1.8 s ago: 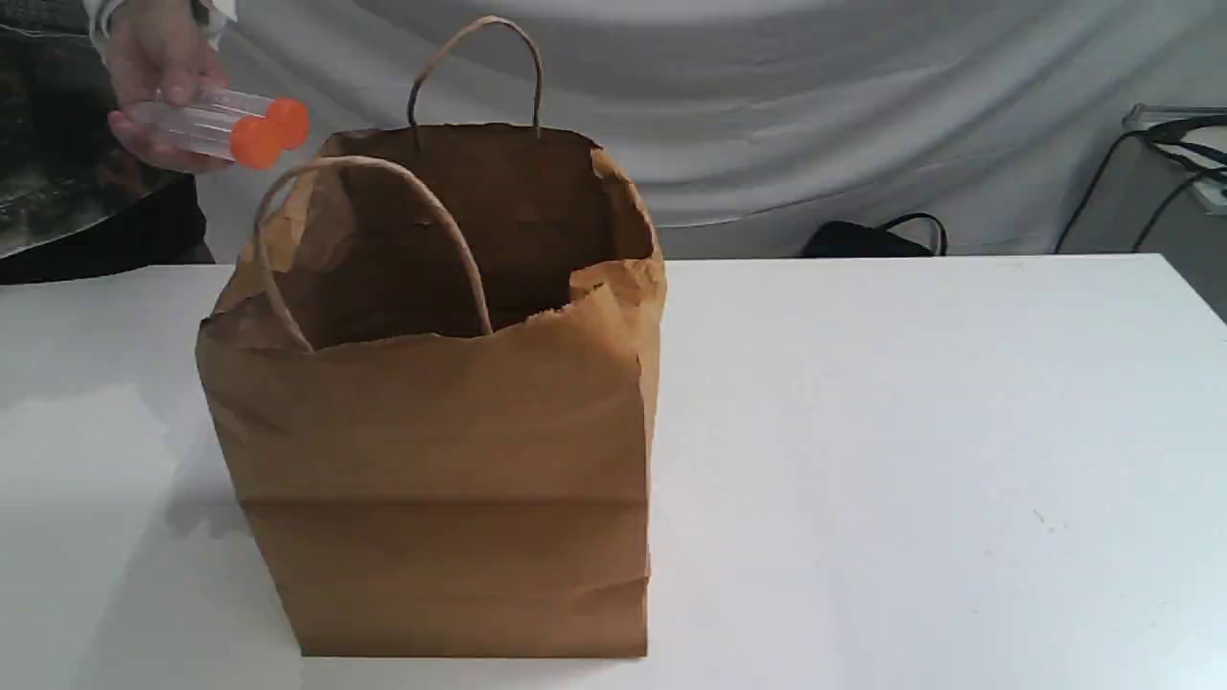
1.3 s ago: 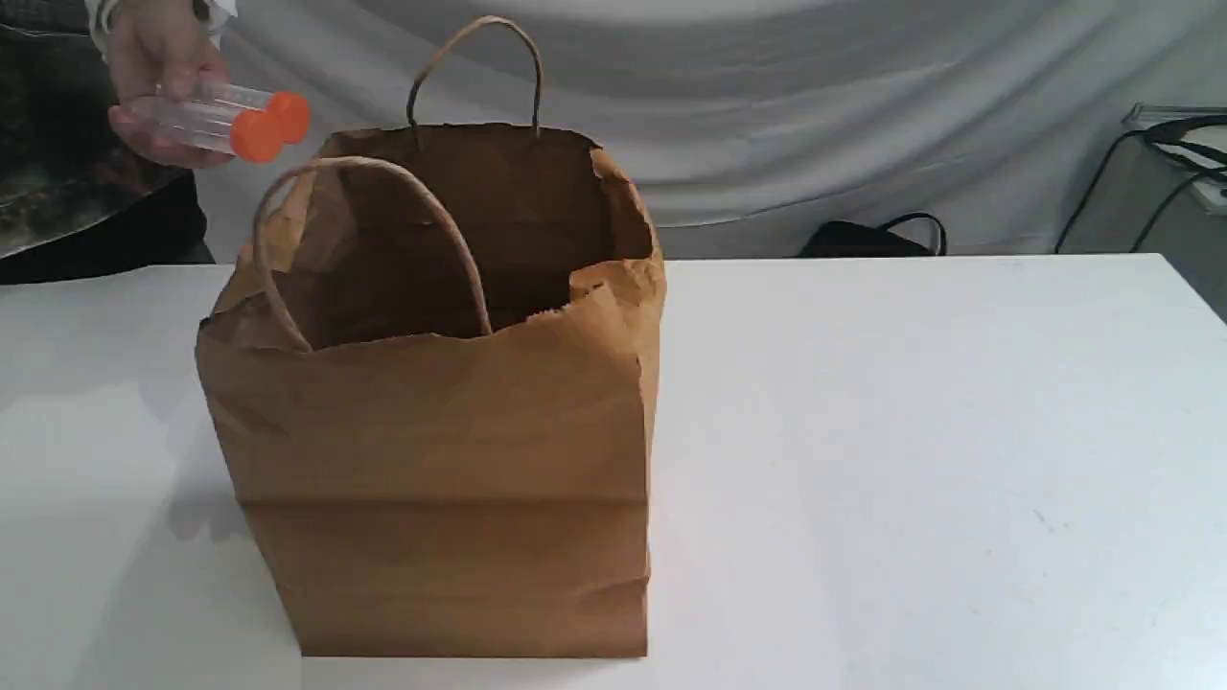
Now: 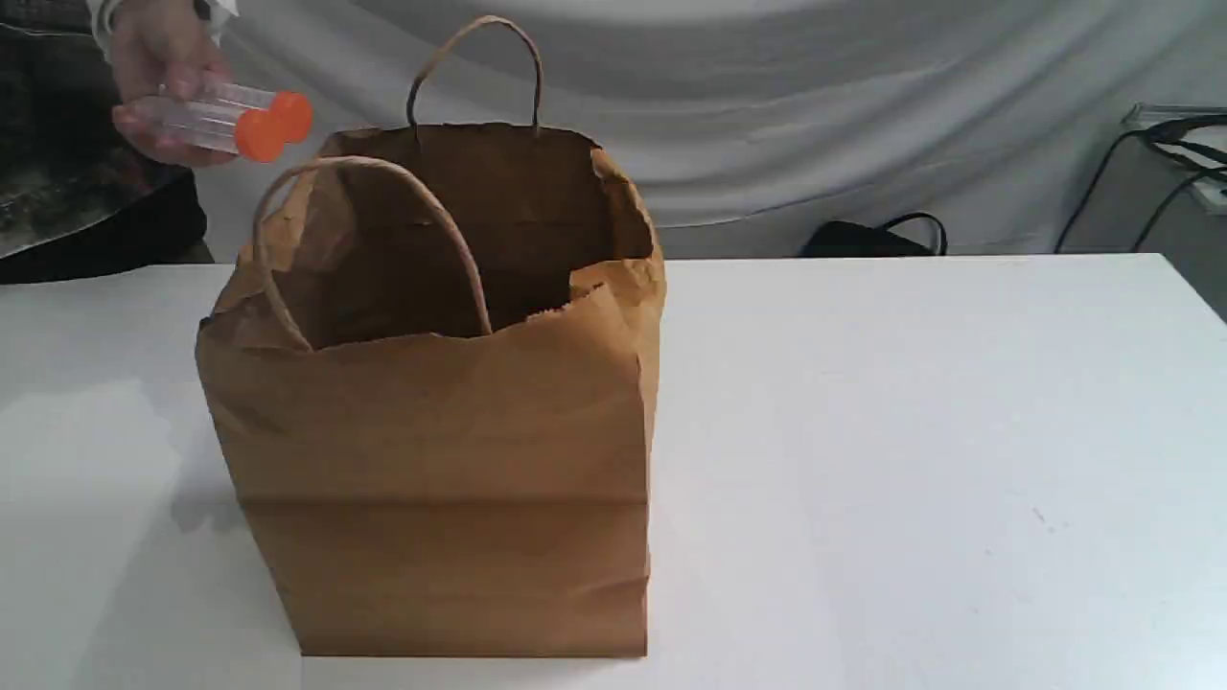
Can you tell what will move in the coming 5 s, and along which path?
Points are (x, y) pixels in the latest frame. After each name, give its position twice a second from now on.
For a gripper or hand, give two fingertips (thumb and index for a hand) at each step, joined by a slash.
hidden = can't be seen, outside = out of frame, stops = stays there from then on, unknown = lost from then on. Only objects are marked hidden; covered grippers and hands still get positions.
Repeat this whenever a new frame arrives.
left gripper: outside outside (268, 81)/(339, 51) (314, 121)/(355, 65) (360, 161)/(372, 79) (401, 205)/(389, 111) (406, 247)/(409, 198) (364, 221)/(436, 206) (367, 217)/(437, 202) stops

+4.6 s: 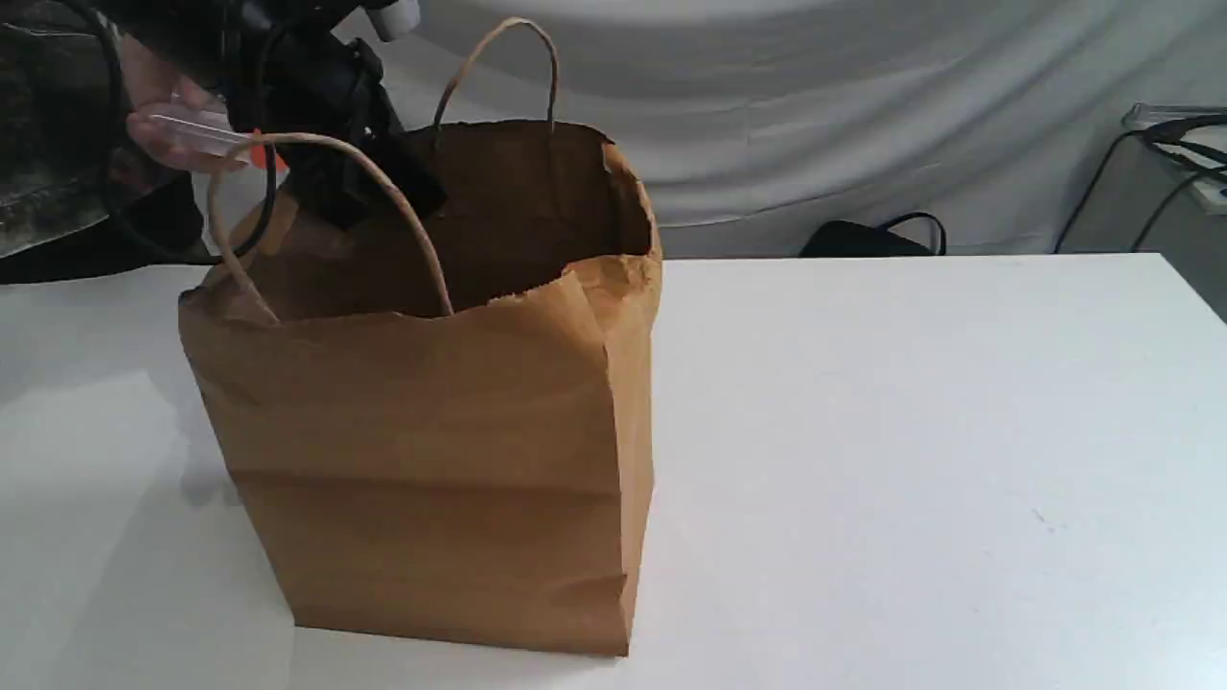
brown paper bag: (431, 383) (437, 380) (442, 377) (443, 372) (439, 362) (443, 354) (480, 352) (492, 360) (483, 375) (460, 397) (445, 379)
left gripper: (372, 217)/(441, 201) (376, 213)/(438, 198) (381, 209)/(435, 194) (384, 204)/(429, 189) (387, 196)/(420, 181) (375, 193)/(397, 178) (301, 208)/(319, 195) (278, 228)/(294, 214) (284, 244)/(299, 230) (281, 247)/(296, 231) (332, 212)/(351, 197)
right gripper: outside outside outside (418, 191)/(448, 110) (414, 226)/(427, 178) (410, 255)/(410, 232) outside outside outside (357, 0)/(360, 0) (375, 83)/(378, 71)
human hand: (196, 102)/(238, 161) (197, 103)/(239, 162) (199, 105)/(241, 164) (198, 105)/(241, 165) (196, 104)/(238, 165) (208, 92)/(250, 146) (278, 37)/(321, 50) (336, 41)/(394, 29) (383, 60)/(442, 39) (392, 50)/(435, 47) outside

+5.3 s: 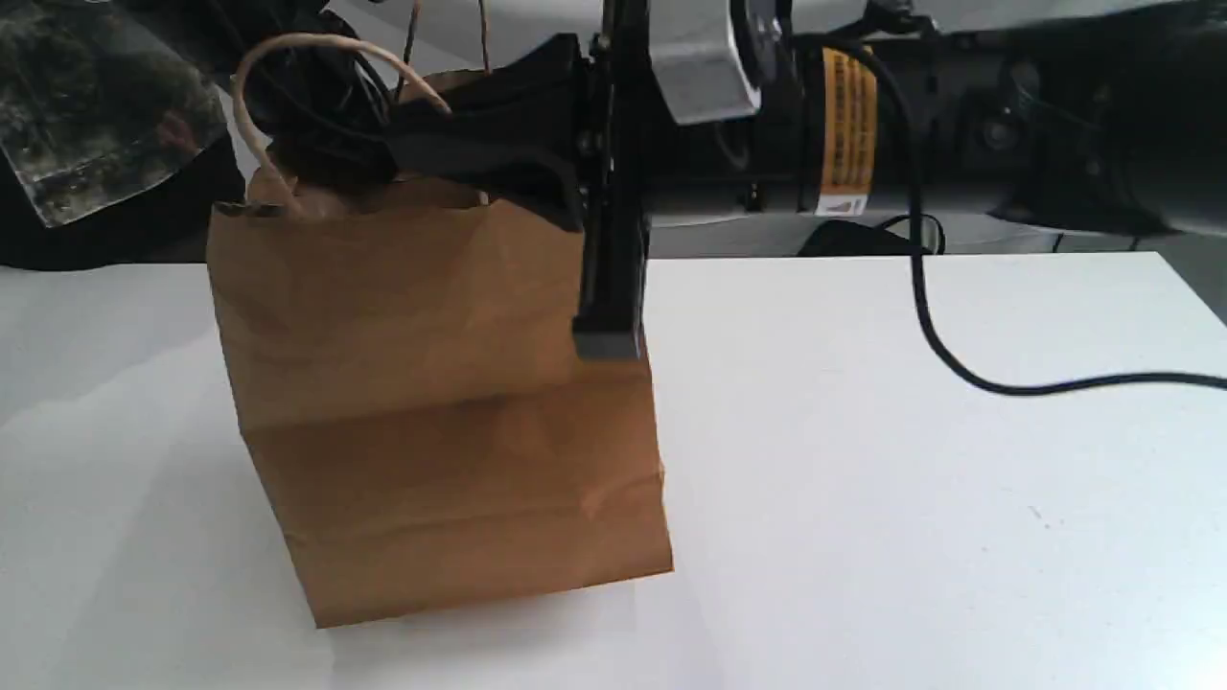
brown paper bag: (439, 360) (463, 324) (474, 309) stops
left gripper: (372, 188)/(393, 172) (396, 159)/(416, 144) (395, 131)/(432, 127) (334, 36)/(404, 45) outside outside outside outside outside outside outside
right gripper: (389, 146)/(391, 125) (434, 240)/(446, 200) (425, 252)/(467, 146) (413, 199)/(487, 33) (578, 51)/(658, 2) outside outside outside outside outside outside

